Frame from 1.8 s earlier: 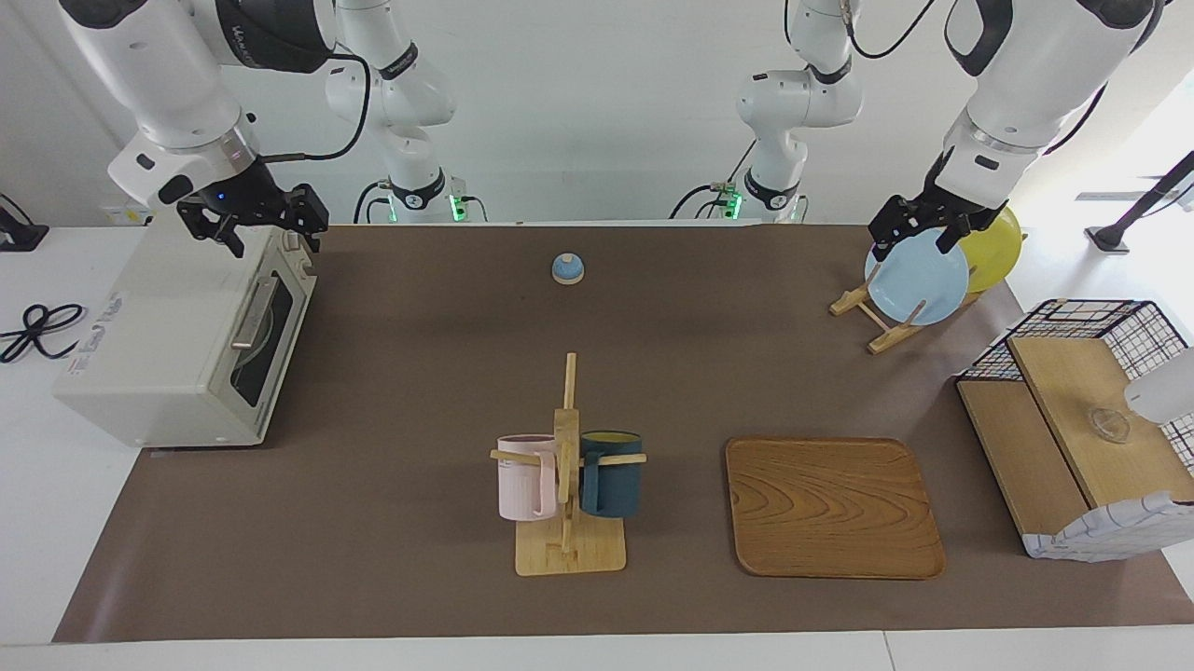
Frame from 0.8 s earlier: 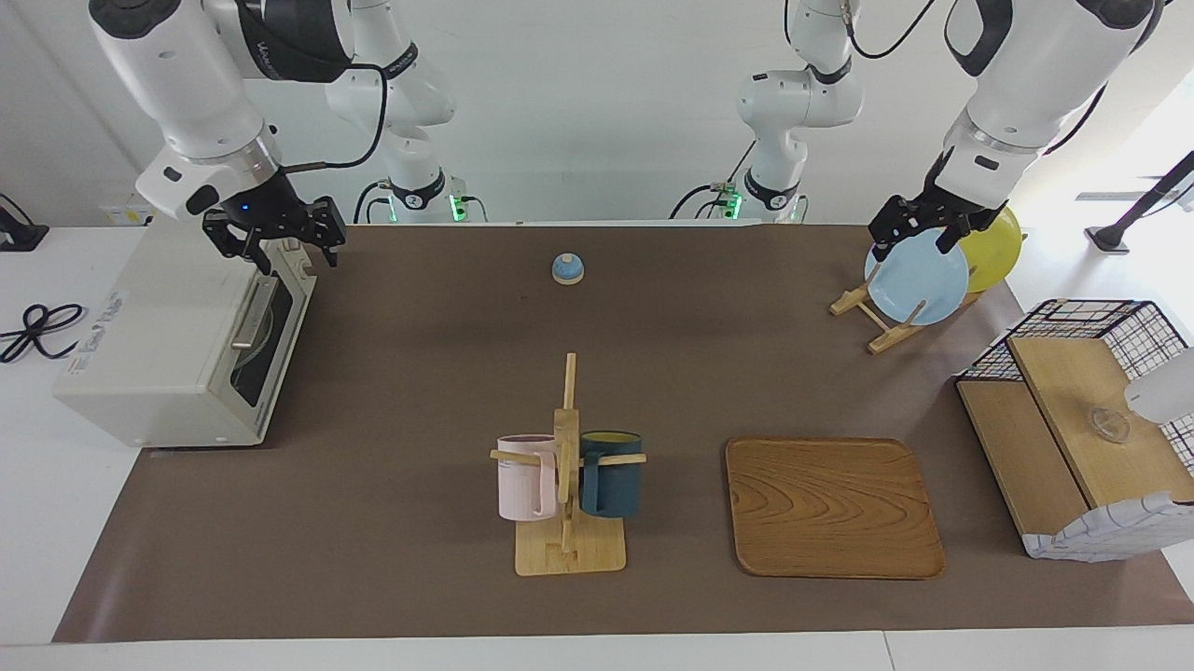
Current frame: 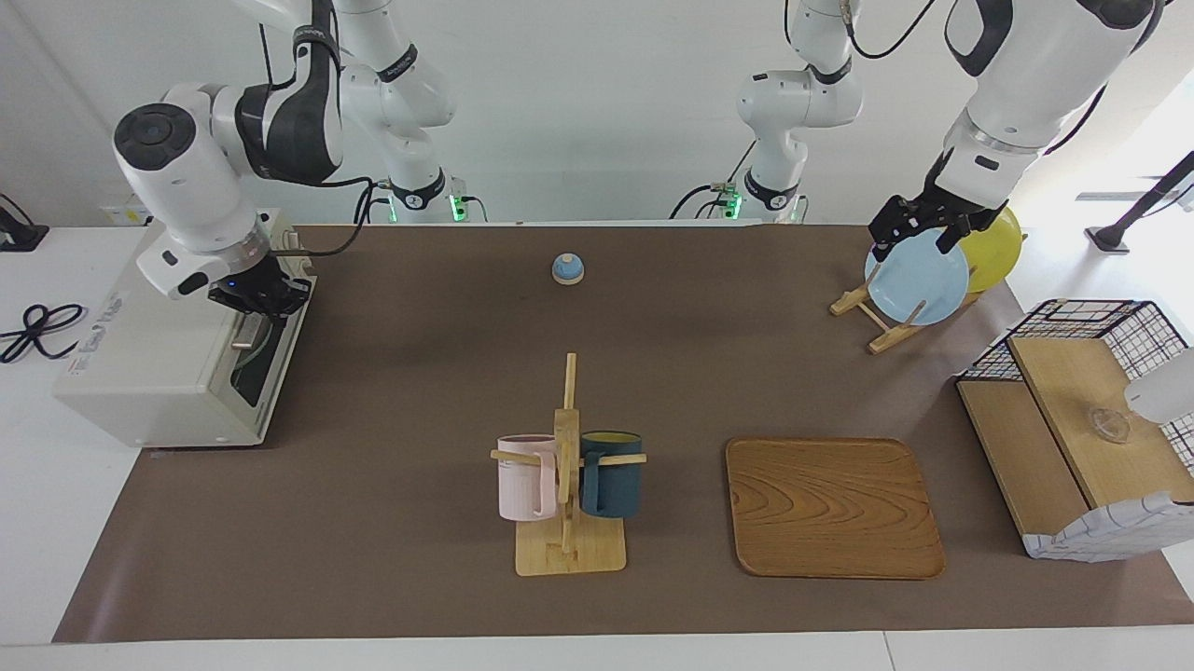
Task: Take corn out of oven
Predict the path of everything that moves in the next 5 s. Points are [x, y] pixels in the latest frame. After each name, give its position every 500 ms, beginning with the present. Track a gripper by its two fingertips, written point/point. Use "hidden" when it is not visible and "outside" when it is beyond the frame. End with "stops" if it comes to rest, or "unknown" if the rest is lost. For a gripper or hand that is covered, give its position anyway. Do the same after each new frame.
oven door with glass window: [269, 337] [269, 337] [274, 337] [281, 338] [301, 345] [320, 360] stops
light green plate: hidden hidden hidden [269, 337] [269, 337] [269, 337] [269, 337] [269, 337] [269, 337] [272, 337] [348, 336]
yellow corn cob: hidden hidden hidden [272, 337] [272, 337] [272, 337] [272, 337] [272, 337] [273, 337] [277, 336] [343, 334]
robot's right gripper: [282, 322]/[283, 322] [248, 316]/[248, 316] [254, 317]/[255, 317] [295, 325]/[296, 325] [338, 350]/[339, 350] [366, 363]/[366, 363] [370, 364]/[370, 364] [329, 340]/[349, 341] [321, 338]/[342, 339] [328, 335]/[333, 335] [366, 327]/[367, 327]

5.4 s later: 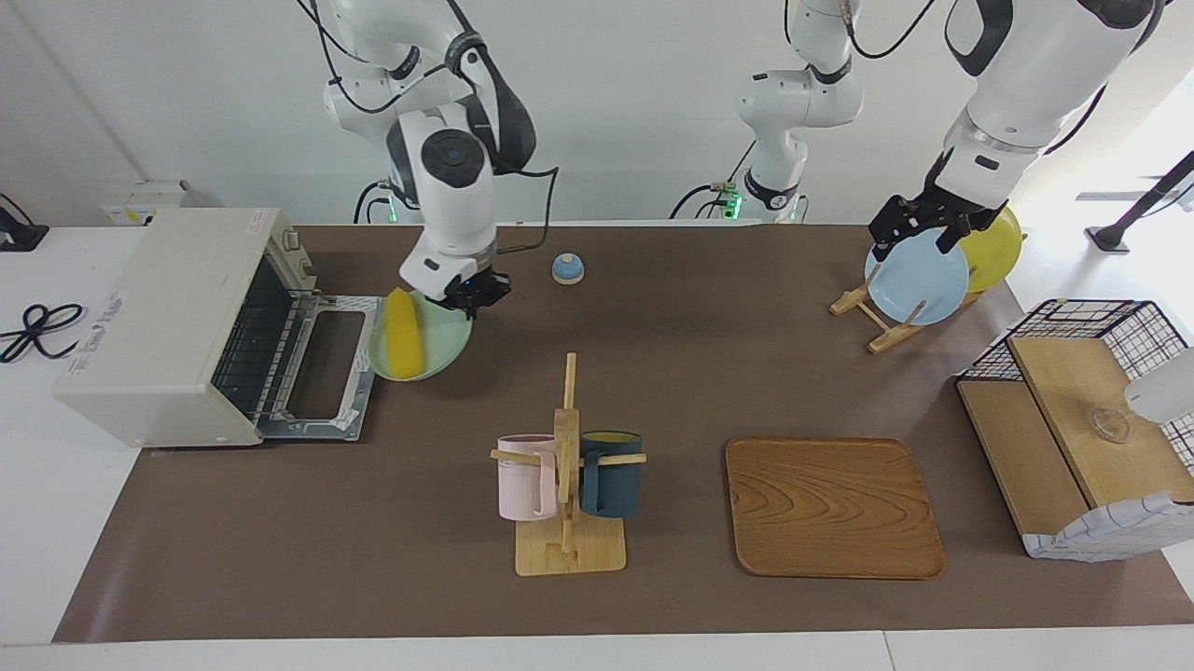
oven door with glass window: [326, 367] [326, 367] [326, 367] [326, 367] [326, 367] [326, 367] [326, 367] [326, 367] [310, 356] [289, 341] [273, 338]
light green plate: [418, 335] [526, 326] [576, 350] stops
yellow corn cob: [403, 332] [509, 324] [559, 348] [578, 356] [578, 356] [578, 356] [578, 356] [578, 356] [592, 361] [610, 368] [749, 396]
robot's left gripper: [883, 257]/[942, 248] [884, 259]/[944, 250] [888, 261]/[948, 252] [893, 264]/[952, 255] [824, 285]/[884, 281] [661, 307]/[715, 304] [561, 339]/[611, 338] [550, 366]/[598, 365] [556, 367]/[594, 366] [575, 373]/[605, 371] [729, 402]/[763, 399]
robot's right gripper: [471, 316]/[473, 316] [607, 320]/[608, 320] [620, 343]/[623, 343] [595, 333]/[627, 332] [465, 326]/[491, 329] [413, 339]/[427, 340] [395, 338]/[395, 338] [389, 337]/[390, 337] [384, 329]/[384, 329] [329, 289]/[332, 290] [278, 274]/[287, 274]

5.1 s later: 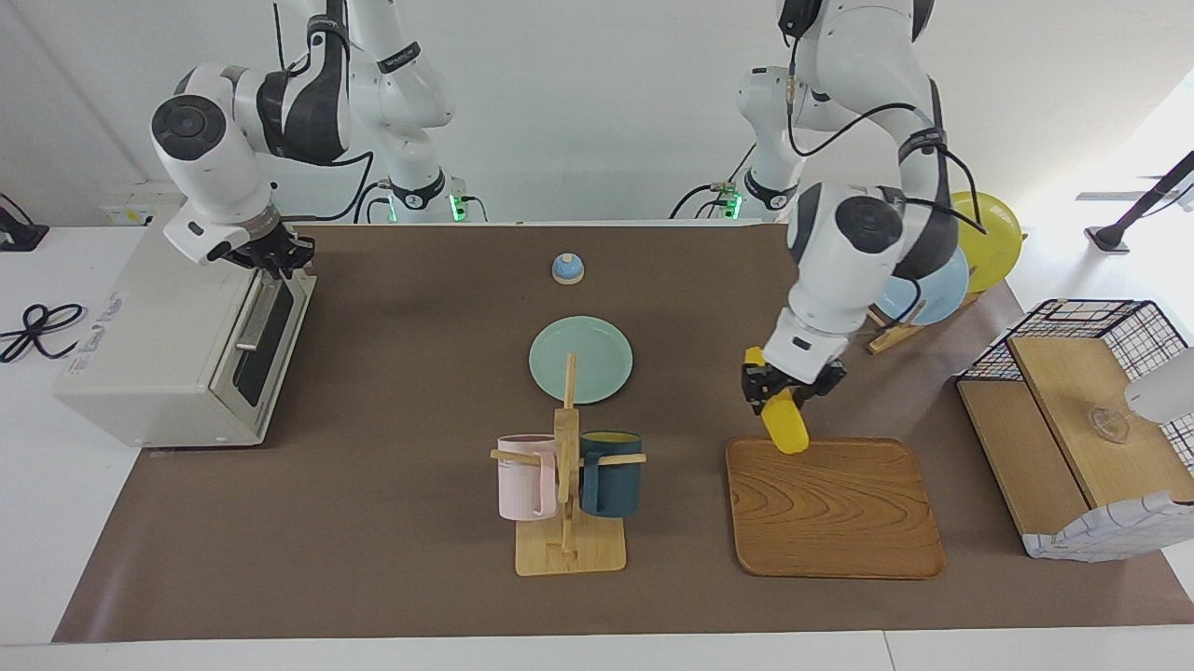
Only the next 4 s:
yellow corn cob: [776, 401] [846, 480] [854, 514] stops
robot's left gripper: [763, 414]/[796, 410] [841, 506]/[874, 503] [837, 527]/[878, 524] [865, 473]/[924, 469] [919, 300]/[983, 293] [912, 217]/[974, 210] [907, 217]/[971, 212] [912, 226]/[975, 220] [913, 232]/[976, 226]
robot's right gripper: [275, 273]/[287, 273] [266, 251]/[304, 251] [268, 246]/[333, 240] [292, 241]/[358, 234] [282, 249]/[348, 244] [278, 258]/[344, 254] [271, 257]/[337, 255] [259, 256]/[325, 256] [255, 256]/[321, 256]

